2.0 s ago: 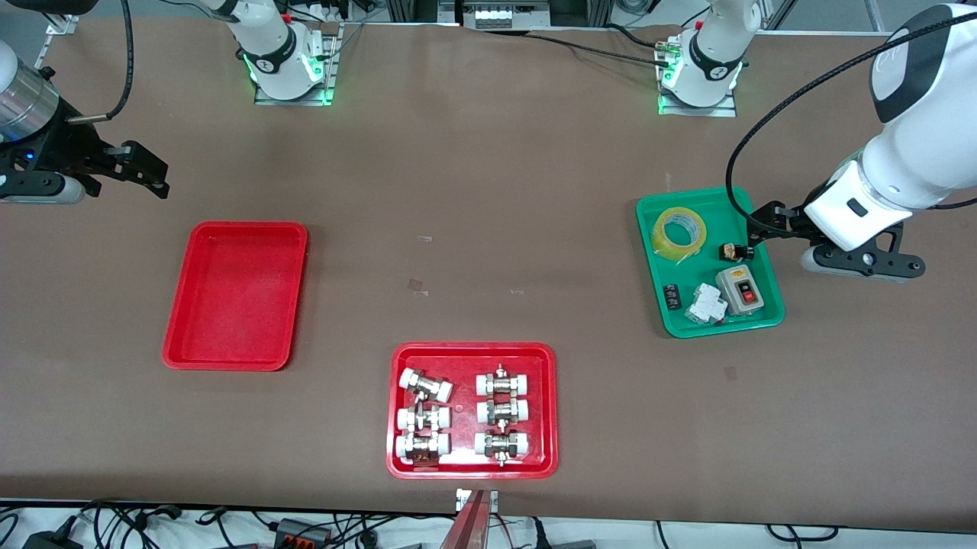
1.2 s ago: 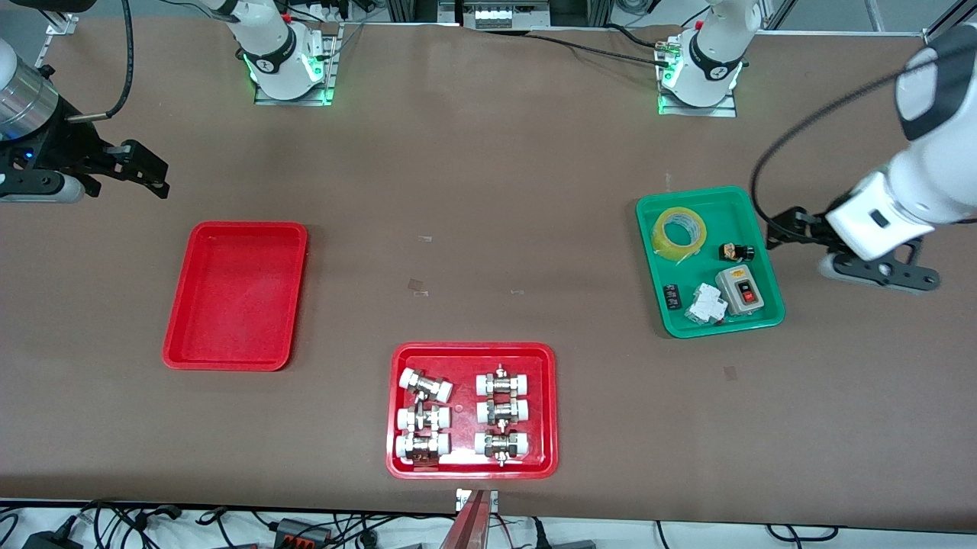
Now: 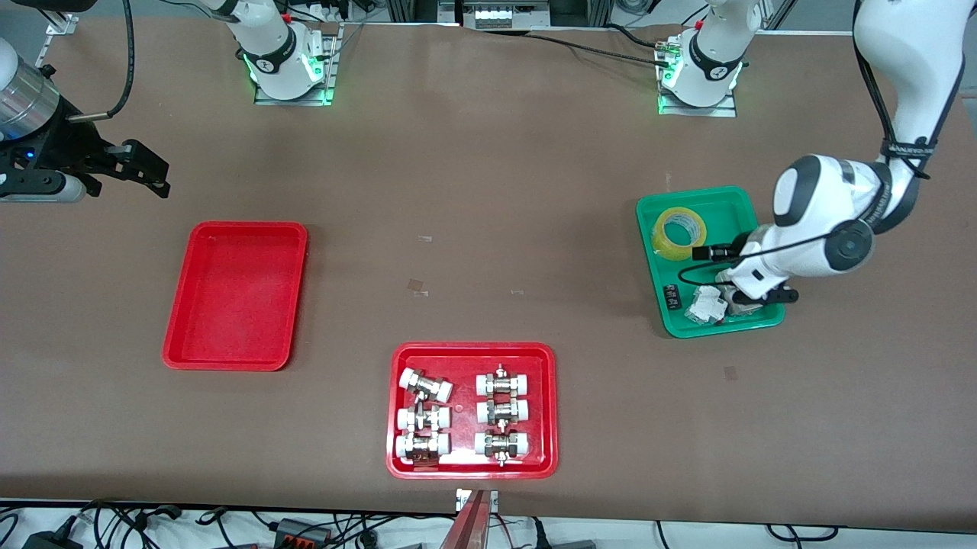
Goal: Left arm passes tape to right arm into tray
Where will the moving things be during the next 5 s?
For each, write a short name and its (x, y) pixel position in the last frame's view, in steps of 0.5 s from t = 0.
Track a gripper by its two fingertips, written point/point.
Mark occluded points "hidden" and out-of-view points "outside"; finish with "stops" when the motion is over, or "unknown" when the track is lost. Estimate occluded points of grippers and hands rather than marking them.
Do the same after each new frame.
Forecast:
yellow tape roll: (679, 233) (679, 233) (679, 233) (679, 233) (679, 234) (675, 241) (639, 261) (563, 295) (496, 316) (436, 319) (420, 318)
robot's left gripper: (695, 254)/(735, 253) (688, 237)/(726, 232) (681, 236)/(720, 230) (678, 235)/(712, 229) (691, 233)/(700, 231) (700, 231)/(710, 229) (671, 255)/(684, 254) (568, 288)/(579, 289) (518, 319)/(527, 317) (435, 307)/(441, 302) (424, 298)/(429, 291)
robot's right gripper: (102, 192)/(166, 193) (103, 192)/(166, 193) (103, 192)/(166, 193) (103, 192)/(166, 193) (103, 192)/(166, 193) (103, 192)/(166, 193) (105, 193)/(168, 195) (124, 199)/(183, 199) (188, 209)/(233, 199) (288, 254)/(320, 240) (357, 306)/(390, 289)

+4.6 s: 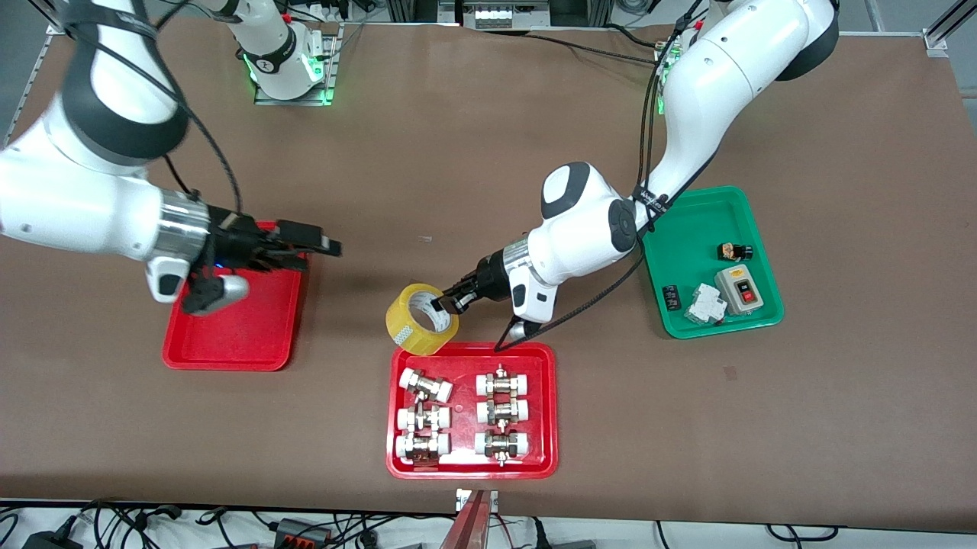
yellow tape roll: (421, 319) (420, 318) (418, 317) (417, 317) (405, 326) (359, 329) (304, 317) (277, 307) (251, 297) (237, 293) (237, 294)
robot's left gripper: (433, 306)/(439, 300) (420, 294)/(425, 287) (424, 300)/(429, 292) (425, 301)/(430, 294) (444, 334)/(456, 313) (606, 339)/(634, 315) (741, 274)/(788, 270) (735, 253)/(793, 255) (759, 268)/(823, 273) (757, 261)/(820, 254) (766, 237)/(823, 225)
robot's right gripper: (310, 267)/(342, 252) (371, 313)/(405, 297) (382, 327)/(415, 311) (390, 330)/(411, 319) (390, 331)/(411, 321) (336, 338)/(354, 330) (258, 312)/(269, 304) (227, 292)/(235, 283) (225, 289)/(235, 275) (191, 313)/(218, 286) (124, 282)/(174, 261)

